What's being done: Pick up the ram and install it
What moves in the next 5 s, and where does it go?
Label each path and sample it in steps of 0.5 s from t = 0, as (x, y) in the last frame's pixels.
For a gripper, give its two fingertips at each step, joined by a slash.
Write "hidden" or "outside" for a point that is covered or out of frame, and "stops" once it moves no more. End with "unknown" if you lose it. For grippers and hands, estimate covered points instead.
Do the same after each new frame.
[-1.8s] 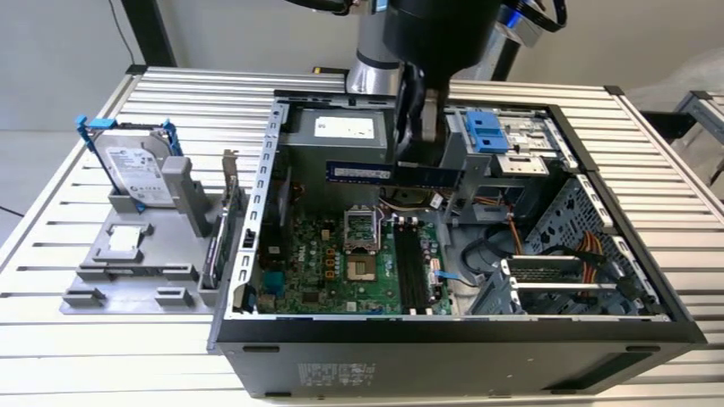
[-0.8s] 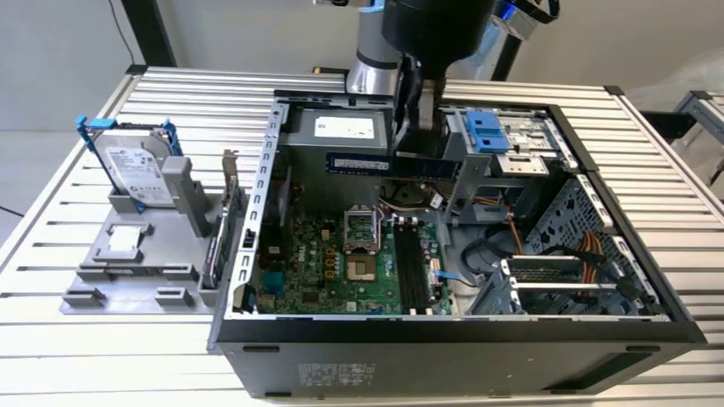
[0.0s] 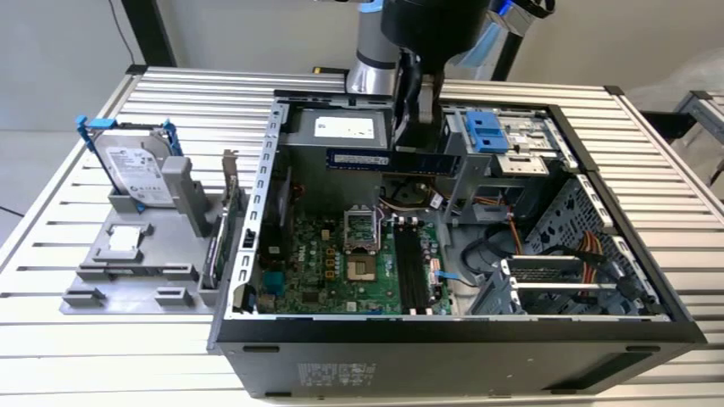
blue RAM stick: (393, 162) (393, 161) (393, 161) (392, 160) (392, 159) (392, 159) (393, 157) (396, 156) (404, 154) (411, 153) (416, 153)
gripper: (400, 162)/(400, 162) (400, 162)/(400, 162) (400, 162)/(400, 162) (400, 161)/(400, 161) (399, 161)/(399, 161) (399, 160)/(399, 160) (399, 158)/(399, 158) (403, 156)/(403, 156) (410, 155)/(410, 155) (419, 154)/(419, 154) (425, 154)/(425, 154)

